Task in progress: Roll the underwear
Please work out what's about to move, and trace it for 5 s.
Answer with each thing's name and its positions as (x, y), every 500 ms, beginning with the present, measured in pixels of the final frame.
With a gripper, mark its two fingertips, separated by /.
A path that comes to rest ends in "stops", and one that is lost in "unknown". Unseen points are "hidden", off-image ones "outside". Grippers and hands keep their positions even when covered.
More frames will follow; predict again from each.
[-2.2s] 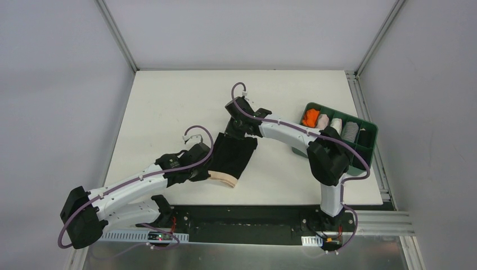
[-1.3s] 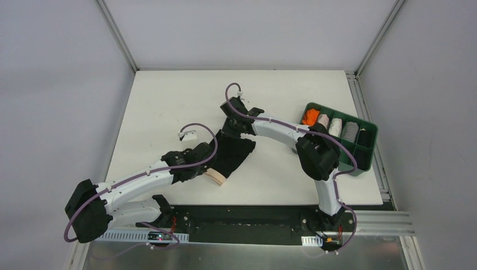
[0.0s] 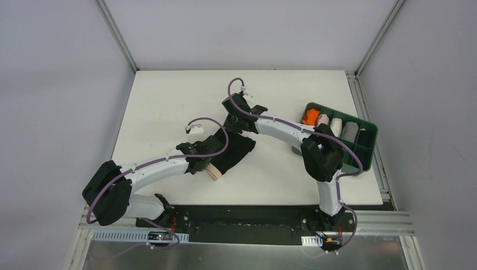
robot's left gripper: (192, 158)/(193, 158) (186, 151)/(197, 149) (187, 144)/(193, 142) (200, 155)/(201, 155) (202, 151)/(203, 151) (200, 142)/(201, 141) (198, 142)/(199, 142) (202, 145)/(203, 145) (204, 152)/(205, 152) (208, 168)/(212, 167) (204, 161)/(208, 160)
robot's right gripper: (227, 127)/(227, 127) (227, 116)/(238, 122) (239, 132)/(240, 132) (219, 165)/(219, 165) (218, 169)/(218, 169) (217, 165)/(217, 165) (233, 140)/(233, 140) (248, 141)/(248, 141) (250, 136)/(250, 136) (252, 143)/(252, 143) (250, 154)/(250, 154)

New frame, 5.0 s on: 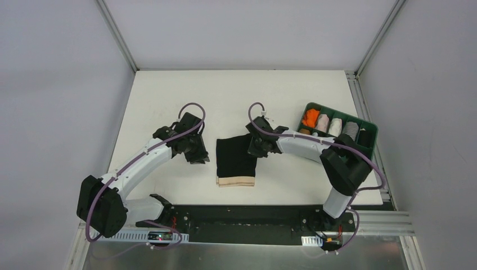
robot's left gripper: (204, 161)/(208, 159) (202, 157)/(206, 155) (200, 157)/(205, 155) (194, 157)/(202, 154) (184, 156)/(191, 152) (174, 156)/(181, 152) (174, 158)/(181, 153) (184, 163)/(193, 156) (202, 172)/(214, 162) (212, 160)/(220, 155) (218, 153)/(219, 153)
robot's right gripper: (251, 154)/(251, 154) (251, 168)/(251, 168) (251, 170)/(251, 170) (256, 176)/(256, 176) (232, 166)/(237, 166) (223, 183)/(232, 180) (222, 184)/(229, 182) (229, 183)/(229, 183) (238, 192)/(238, 192) stops

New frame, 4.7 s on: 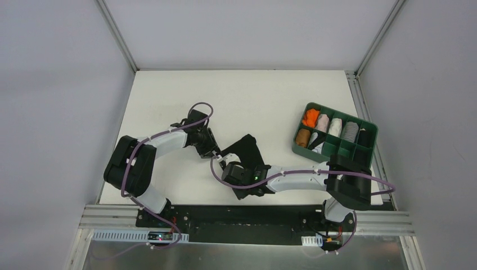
black underwear with beige waistband: (243, 163) (243, 162) (237, 164) (236, 166) (236, 166) (236, 166) (234, 165) (233, 164) (232, 163) (231, 165) (230, 166)
robot's left gripper: (215, 156)/(221, 152) (216, 154)/(217, 154) (207, 165)/(208, 165) (207, 167)/(208, 166) (200, 167)/(213, 160) (203, 172)/(210, 168) (205, 169)/(206, 168) (202, 169)/(203, 168) stops

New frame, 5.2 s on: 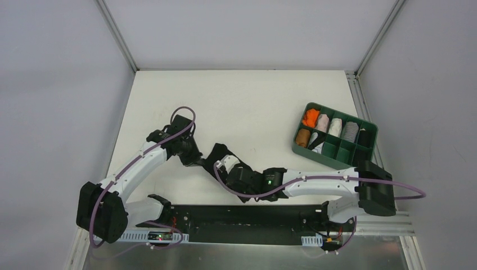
robot's left gripper: (202, 163)/(203, 162) (209, 149)/(209, 148) (211, 145)/(211, 145) (205, 161)/(206, 160) (198, 167)/(215, 157) (198, 179)/(214, 164) (210, 184)/(221, 172) (214, 177)/(216, 174) stops
robot's right gripper: (237, 192)/(238, 191) (236, 180)/(236, 180) (238, 181)/(238, 181) (236, 193)/(236, 193) (234, 192)/(234, 192) (234, 190)/(234, 190) (233, 189)/(233, 189) (233, 188)/(233, 188) (229, 196)/(241, 189) (225, 197)/(238, 185) (225, 199)/(234, 191)

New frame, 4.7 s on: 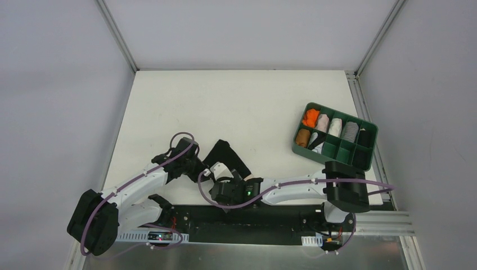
robot's left gripper: (213, 176)/(214, 175) (213, 176)/(214, 175) (211, 173)/(218, 165) (201, 174)/(213, 160) (195, 181)/(205, 169) (198, 175)/(199, 174) (196, 177)/(197, 176) (204, 158)/(205, 157) (215, 149)/(216, 149) (222, 144)/(223, 144) (223, 143)/(224, 142)
robot's right gripper: (224, 200)/(236, 188) (230, 194)/(230, 193) (228, 191)/(229, 191) (231, 192)/(231, 192) (229, 193)/(229, 193) (229, 194)/(230, 194) (231, 196)/(231, 196) (232, 192)/(232, 192) (235, 185)/(235, 185) (239, 176)/(239, 176) (244, 173)/(244, 173)

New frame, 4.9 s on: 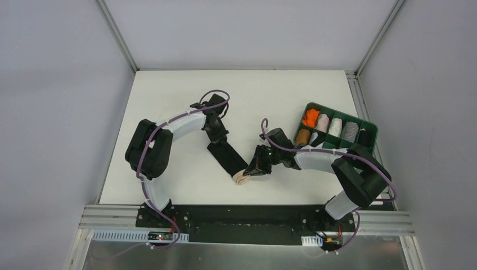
black underwear with beige waistband: (230, 160) (231, 157) (232, 153) (233, 150) (233, 149) (233, 149) (233, 150) (232, 150) (232, 152) (230, 151) (227, 147)
robot's left gripper: (224, 143)/(224, 142) (215, 141)/(227, 136) (216, 138)/(227, 133) (224, 144)/(232, 141) (221, 146)/(228, 143) (221, 146)/(229, 143) (222, 145)/(229, 143) (222, 145)/(229, 143) (222, 145)/(228, 143) (221, 136)/(232, 132) (193, 143)/(205, 136)
robot's right gripper: (244, 174)/(244, 174) (247, 170)/(247, 171) (249, 167)/(249, 167) (249, 163)/(249, 163) (247, 161)/(256, 162) (245, 156)/(260, 155) (247, 157)/(259, 156) (247, 159)/(256, 160) (248, 161)/(249, 161) (251, 167)/(251, 167) (219, 160)/(224, 168)

